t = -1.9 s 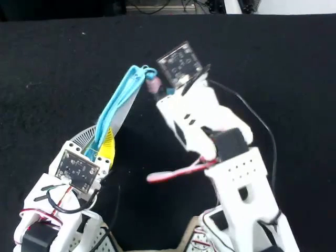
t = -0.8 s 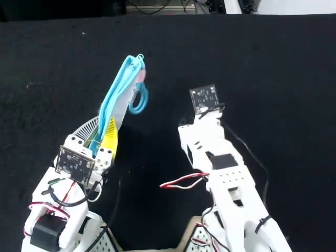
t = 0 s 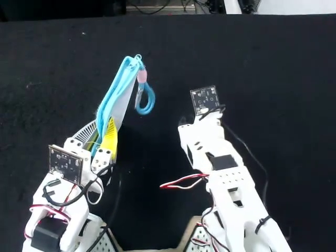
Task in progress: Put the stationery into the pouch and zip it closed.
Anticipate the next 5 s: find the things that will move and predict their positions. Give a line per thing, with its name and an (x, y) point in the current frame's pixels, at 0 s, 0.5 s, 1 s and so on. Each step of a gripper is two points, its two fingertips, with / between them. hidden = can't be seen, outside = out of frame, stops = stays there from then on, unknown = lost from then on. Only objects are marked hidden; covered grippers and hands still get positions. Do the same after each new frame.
translucent blue-edged zipper pouch: (113, 112) (84, 104) (54, 97) (75, 95) (96, 94) (119, 110) (124, 120) (109, 107) (119, 118) (123, 133) (124, 133)
left gripper: (104, 116)/(112, 117) (74, 105)/(82, 104) (45, 93)/(53, 92) (74, 82)/(82, 83) (103, 71)/(111, 73) (138, 101)/(145, 107) (155, 114)/(161, 121) (126, 94)/(135, 101) (122, 92)/(152, 106) (107, 97)/(135, 103) (90, 113)/(112, 118)

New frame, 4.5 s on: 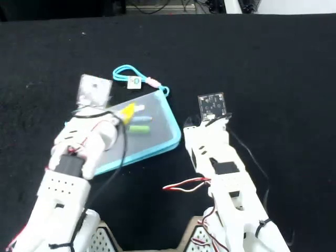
translucent blue-edged zipper pouch: (123, 133) (124, 133) (125, 132) (138, 125) (146, 120) stops
left gripper: (107, 97)/(135, 103) (90, 113)/(112, 118) (74, 129)/(89, 133) (78, 132)/(88, 135) (86, 126)/(95, 128) (87, 132)/(97, 135) (89, 133)/(100, 136) (86, 130)/(98, 133) (81, 129)/(95, 130) (77, 133)/(88, 133) (73, 137)/(80, 137)
right gripper: (188, 117)/(200, 115) (189, 117)/(199, 115) (189, 117)/(199, 115) (190, 117)/(198, 115) (190, 117)/(198, 115) (190, 117)/(198, 115) (190, 118)/(198, 116) (190, 120)/(197, 118) (189, 123)/(195, 122) (196, 135)/(202, 135) (203, 148)/(209, 147)

